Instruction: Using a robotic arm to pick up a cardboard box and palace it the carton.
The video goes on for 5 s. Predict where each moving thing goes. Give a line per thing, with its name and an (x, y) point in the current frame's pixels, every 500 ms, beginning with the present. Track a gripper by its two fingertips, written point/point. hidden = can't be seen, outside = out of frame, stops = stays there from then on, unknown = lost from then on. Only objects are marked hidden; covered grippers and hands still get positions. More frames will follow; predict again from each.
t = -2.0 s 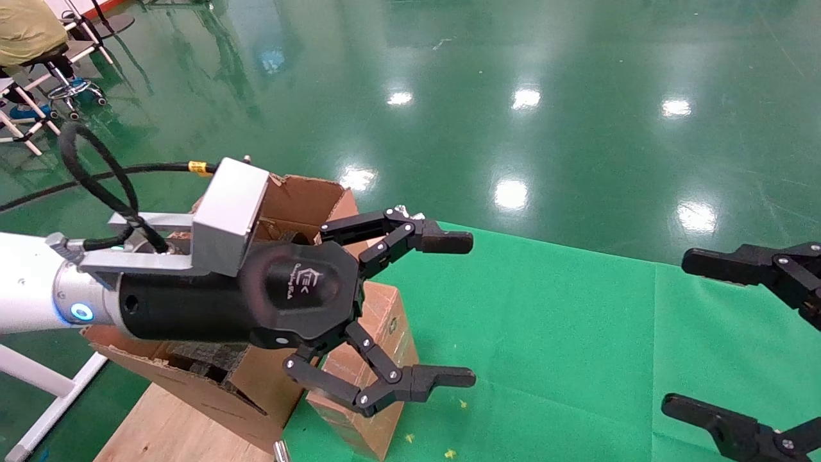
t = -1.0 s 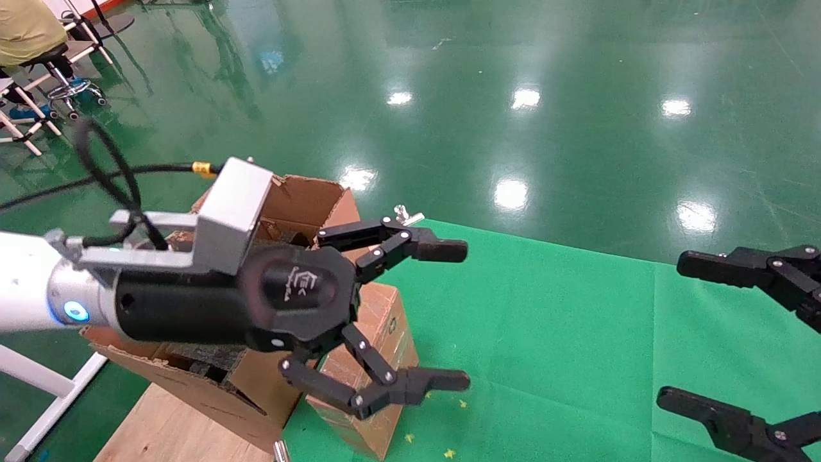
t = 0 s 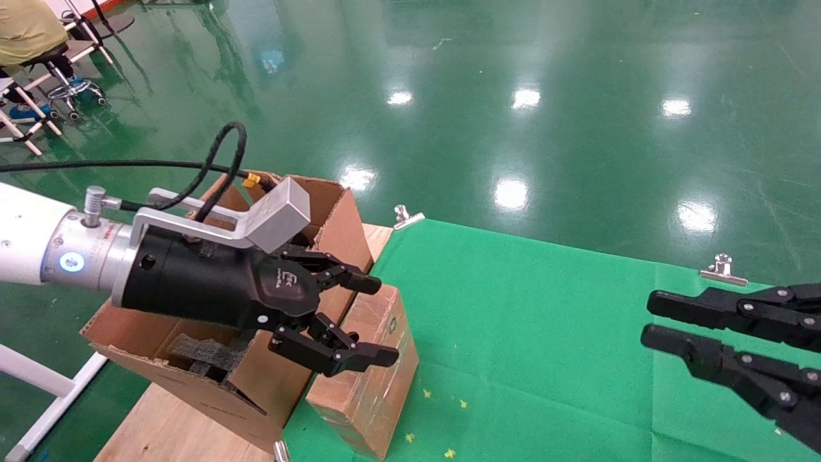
small taped cardboard box: (364, 371) (364, 371) (364, 371) (364, 371) (364, 371) (363, 371) (372, 372) (366, 175) (251, 127) (174, 217) (177, 261)
robot's left gripper: (388, 367)/(380, 303) (378, 347)/(361, 297) (373, 372)/(351, 325) (379, 392)/(354, 346) (380, 391)/(356, 347) (380, 387)/(361, 353) (386, 366)/(377, 350) (361, 178)/(355, 170) (223, 134)/(217, 128) (174, 206)/(168, 202) (169, 241)/(162, 238)

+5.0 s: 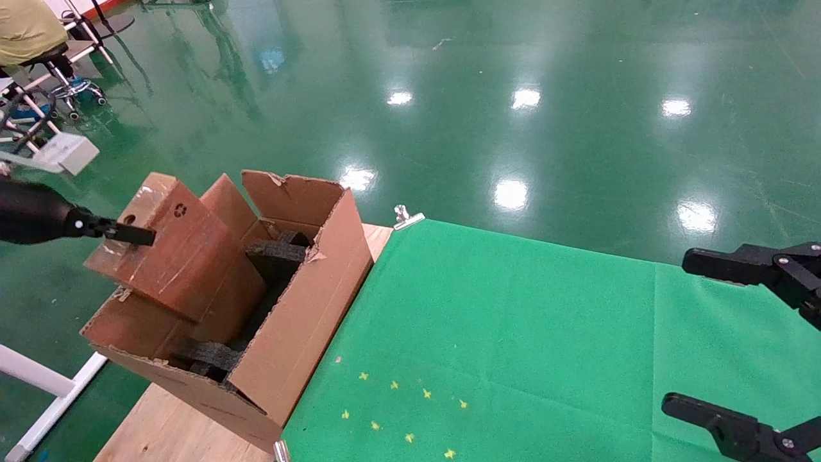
small taped cardboard box: (177, 261) (187, 272) (191, 271) (200, 285) (214, 293) (227, 303) (239, 313) (249, 321) stops
robot's left gripper: (169, 241)/(162, 238) (175, 258)/(169, 255) (184, 261)/(178, 259) (198, 279)/(193, 276) (217, 289)/(212, 287) (223, 295)/(218, 293) (223, 293)/(214, 289) (233, 280)/(210, 270) (275, 192)/(243, 182) (351, 144)/(324, 145) (382, 159)/(357, 153)

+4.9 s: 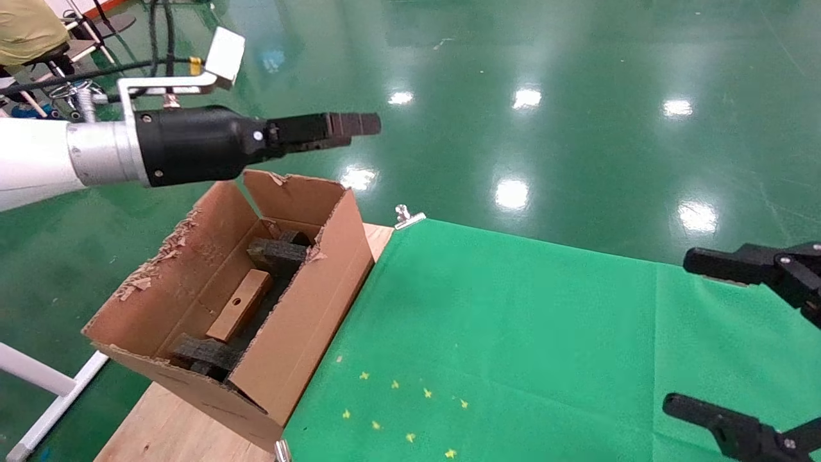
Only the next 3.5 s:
robot's left gripper: (374, 153)/(349, 150) (412, 191)/(390, 168) (442, 246)/(426, 196) (462, 328)/(457, 240) (470, 421)/(476, 294) (470, 421)/(476, 294) (470, 415)/(475, 290) (470, 413)/(475, 289)

